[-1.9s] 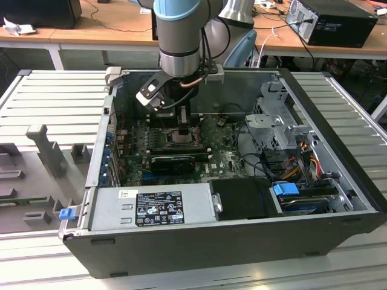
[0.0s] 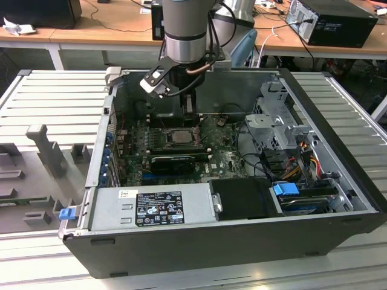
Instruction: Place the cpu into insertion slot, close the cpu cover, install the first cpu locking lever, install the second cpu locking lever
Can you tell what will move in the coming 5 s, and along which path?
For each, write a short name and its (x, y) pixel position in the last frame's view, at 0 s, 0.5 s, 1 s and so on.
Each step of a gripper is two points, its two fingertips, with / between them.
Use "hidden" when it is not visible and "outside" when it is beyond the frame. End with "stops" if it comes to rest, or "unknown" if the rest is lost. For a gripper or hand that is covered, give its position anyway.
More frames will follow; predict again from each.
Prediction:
gripper: (188, 127)/(188, 127) (189, 122)/(189, 122) (193, 122)/(193, 122) (196, 122)/(196, 122) (201, 122)/(201, 122) (204, 122)/(204, 122) (207, 122)/(207, 122) (209, 122)/(209, 121) (213, 120)/(213, 120) (219, 120)/(219, 120) (222, 120)/(222, 119)

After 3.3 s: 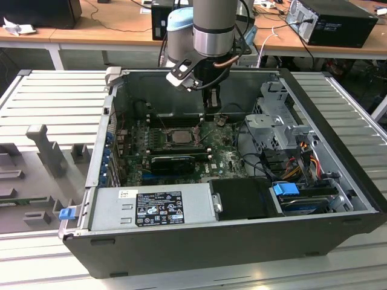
gripper: (209, 122)/(208, 122) (211, 121)/(211, 121) (217, 120)/(217, 120) (221, 120)/(221, 119) (222, 120)/(222, 120) (222, 121)/(222, 121) (221, 124)/(221, 124) (218, 124)/(218, 124) (215, 125)/(215, 125) (212, 125)/(212, 125) (211, 125)/(211, 125)

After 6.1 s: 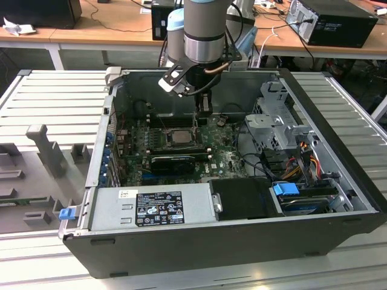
metal CPU socket cover: (195, 127) (184, 134) (182, 137) stops
gripper: (202, 125)/(202, 125) (199, 126)/(198, 126) (195, 130)/(195, 130) (186, 131)/(186, 131) (184, 131)/(184, 131) (181, 131)/(181, 131) (181, 129)/(181, 129) (181, 127)/(181, 127) (182, 124)/(182, 124) (182, 118)/(182, 117) (182, 115)/(182, 115)

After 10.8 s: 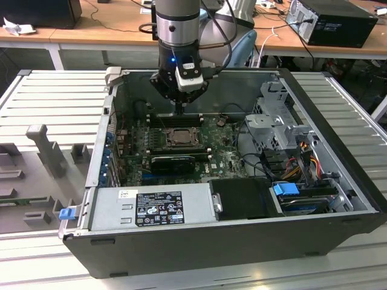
gripper: (180, 115)/(180, 115) (180, 115)/(180, 115) (180, 115)/(179, 115) (179, 116)/(179, 116) (179, 115)/(179, 115) (179, 115)/(179, 115) (179, 115)/(179, 115) (179, 115)/(179, 115) (177, 115)/(177, 115) (177, 116)/(177, 116) (167, 117)/(167, 117)

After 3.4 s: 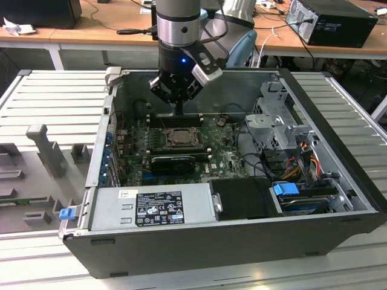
metal CPU locking lever: (160, 119) (160, 119) (160, 119) (160, 119) (160, 119) (161, 119) (161, 119) (162, 119) (165, 118) (175, 122) (178, 123)
gripper: (179, 115)/(179, 115) (177, 115)/(177, 115) (177, 116)/(177, 116) (170, 117)/(170, 117) (159, 120)/(159, 120) (151, 121)/(151, 121) (150, 118)/(150, 118) (152, 115)/(152, 115) (161, 115)/(161, 115) (172, 116)/(172, 116) (174, 114)/(174, 114)

